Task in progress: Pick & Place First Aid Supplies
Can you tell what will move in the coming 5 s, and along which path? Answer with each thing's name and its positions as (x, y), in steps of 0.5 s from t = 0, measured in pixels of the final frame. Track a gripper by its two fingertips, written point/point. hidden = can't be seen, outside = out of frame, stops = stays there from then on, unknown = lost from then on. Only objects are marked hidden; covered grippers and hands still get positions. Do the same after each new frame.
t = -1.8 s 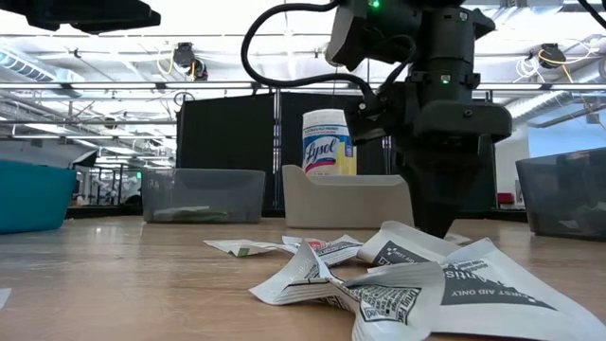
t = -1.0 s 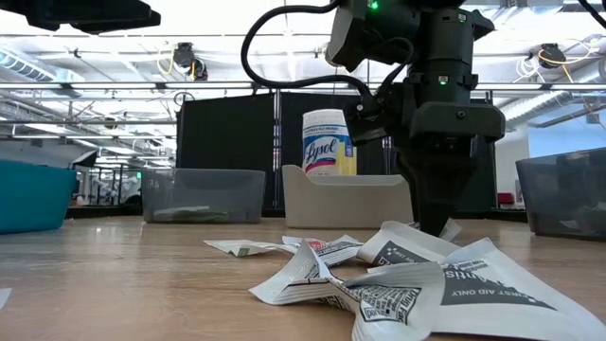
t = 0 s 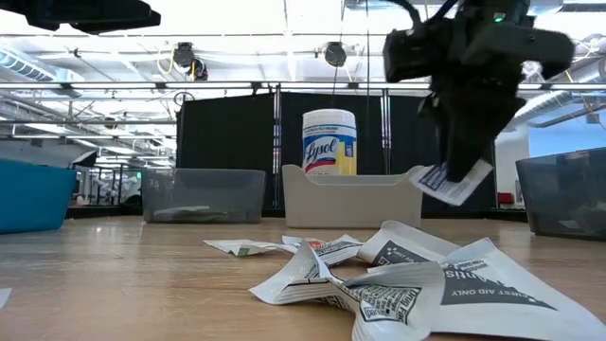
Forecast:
small white printed packet: (452, 181) (502, 159) (551, 138) (581, 125) hidden hidden hidden hidden hidden hidden hidden
robot's left gripper: (158, 15)/(149, 8) (158, 15)/(148, 8) (158, 16)/(148, 8) (158, 16)/(148, 8) (158, 16)/(148, 8) (158, 17)/(148, 8) (166, 22)/(158, 13) (190, 28)/(184, 15) (193, 24)/(177, 5) (191, 32)/(175, 16) (191, 35)/(175, 18)
robot's right gripper: (448, 193)/(444, 193) (502, 171)/(498, 173) (555, 135)/(550, 141) (590, 135)/(587, 139) outside outside outside outside/(492, 21) outside (379, 76)/(352, 96) (356, 115)/(330, 140)

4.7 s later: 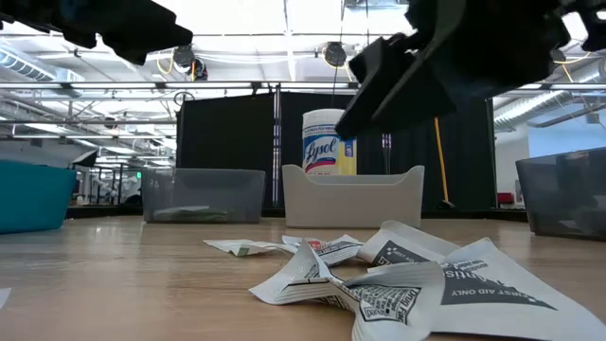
antiseptic wipe packet: (409, 249) (409, 249) (409, 249) (403, 248) (408, 247) (412, 186) (390, 125) (355, 116) (355, 151) (362, 167) hidden
robot's left gripper: (191, 34)/(175, 18) (190, 36)/(174, 19) (190, 36)/(174, 18) (189, 37)/(173, 18) (182, 35)/(163, 13) stops
robot's right gripper: (363, 141)/(335, 149) (375, 146)/(350, 170) (397, 236)/(374, 248) (405, 296)/(384, 290) (400, 295)/(393, 292) (410, 235)/(410, 235) (380, 126)/(380, 126) (351, 124)/(351, 124) (353, 167)/(353, 167) (358, 174)/(359, 174) (356, 175)/(358, 173)

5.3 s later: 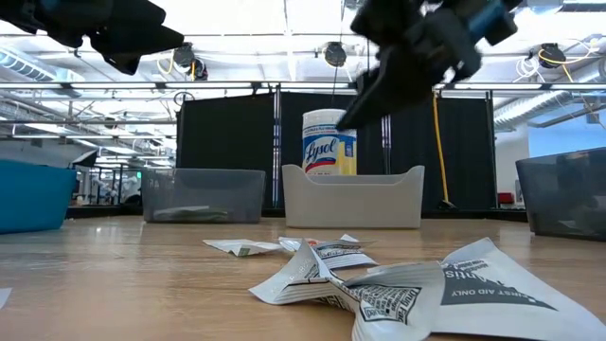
small white printed packet: (343, 243) (343, 243) (343, 243) (341, 244) (340, 245) (337, 243) (357, 235) (414, 198) (478, 101) (546, 113) (586, 144)
robot's left gripper: (181, 37)/(163, 15) (183, 37)/(165, 16) (184, 40)/(168, 20) (185, 41)/(169, 21) (184, 41)/(169, 21) (181, 44)/(163, 23) (219, 61)/(183, 45) (251, 130)/(223, 131) (251, 155)/(225, 156) (255, 154)/(231, 154) (256, 206)/(233, 211)
robot's right gripper: (344, 139)/(338, 142) (320, 169)/(311, 171) (316, 199)/(309, 201) (331, 216)/(322, 214) (337, 244)/(327, 238) (354, 275)/(345, 267) (368, 268)/(364, 266) (414, 219)/(413, 219) (492, 126)/(492, 126) (574, 132)/(573, 133) outside

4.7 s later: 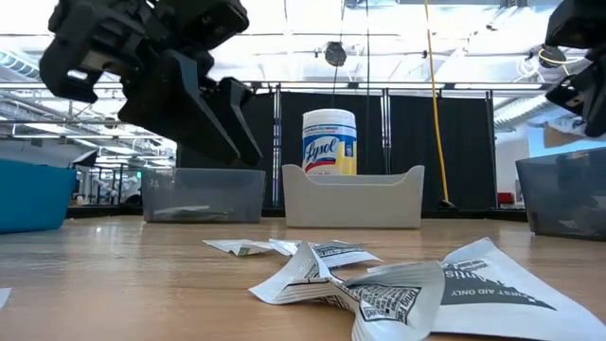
small white printed packet: (573, 132) (595, 152) hidden hidden hidden hidden hidden hidden hidden hidden hidden
white and green packet: (246, 247) (246, 247) (246, 247) (246, 247) (246, 247) (246, 247) (248, 247) (256, 242) (248, 208) (235, 168) (223, 127)
robot's left gripper: (257, 160)/(235, 160) (259, 219)/(236, 225) (268, 204)/(246, 209) (252, 209)/(223, 218) (254, 196)/(214, 204) (270, 215)/(213, 238) (235, 264)/(192, 275) (223, 267)/(196, 274) (237, 230)/(226, 232) (249, 167)/(249, 167) (224, 118)/(224, 119)
robot's right gripper: (592, 142)/(591, 143) outside outside (602, 126)/(575, 137) outside outside outside stops

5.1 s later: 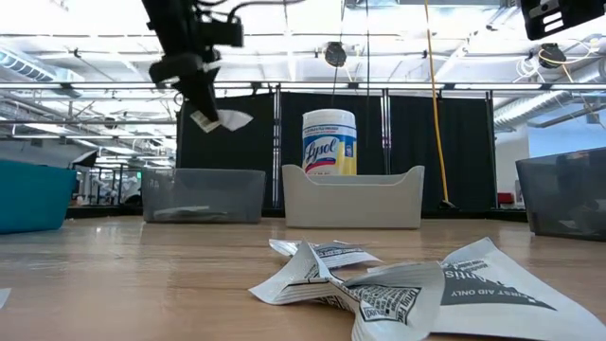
white and green packet: (221, 119) (209, 140) (205, 156) (197, 206) stops
white and red packet: (312, 248) (312, 248) (312, 248) (312, 248) (312, 248) (312, 248) (312, 248) (301, 246) (273, 242) (257, 240) (259, 242)
robot's left gripper: (219, 120)/(219, 120) (205, 142)/(205, 143) (203, 145)/(205, 147) (206, 143)/(208, 144) (230, 106)/(224, 105) (194, 94)/(188, 95) (185, 61)/(176, 51) (166, 36)/(149, 20) (155, 23)/(135, 4) (157, 25)/(138, 6) (33, 20)/outside
robot's right gripper: outside outside outside/(567, 4) outside (507, 12)/(459, 41) (425, 93)/(388, 110) (387, 230)/(351, 226) (344, 259)/(326, 248) (332, 251)/(327, 248) (313, 178)/(304, 177) (450, 175)/(376, 187)

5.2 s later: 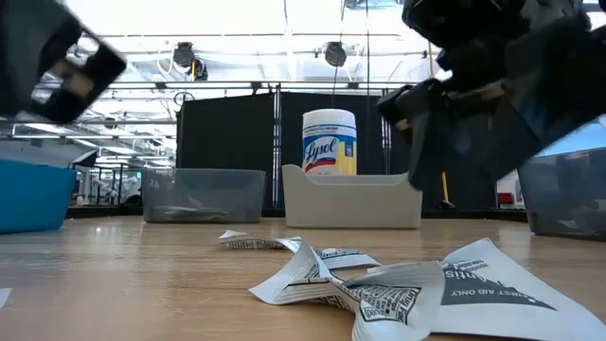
crumpled white packet: (2, 297) (6, 296) (25, 286) (158, 222) (292, 158) (373, 143) (376, 201) (377, 232) (377, 232) (372, 203) (367, 173)
robot's left gripper: (16, 90)/outside outside (42, 290)/outside (202, 216)/(192, 218) (355, 128)/(356, 127) (379, 120)/(375, 117) (344, 163)/(339, 161) (315, 189)/(307, 191) (245, 140)/(239, 136) (229, 118)/(221, 110) (233, 106)/(228, 96)
robot's right gripper: (469, 195)/(410, 203) (518, 72)/(469, 91) (570, 46)/(515, 67) (545, 64)/(501, 76) (540, 76)/(499, 85) (496, 102)/(470, 108) (454, 119)/(435, 131) (430, 151)/(407, 159) (390, 186)/(367, 193) (377, 241)/(356, 240) (381, 259)/(369, 255)

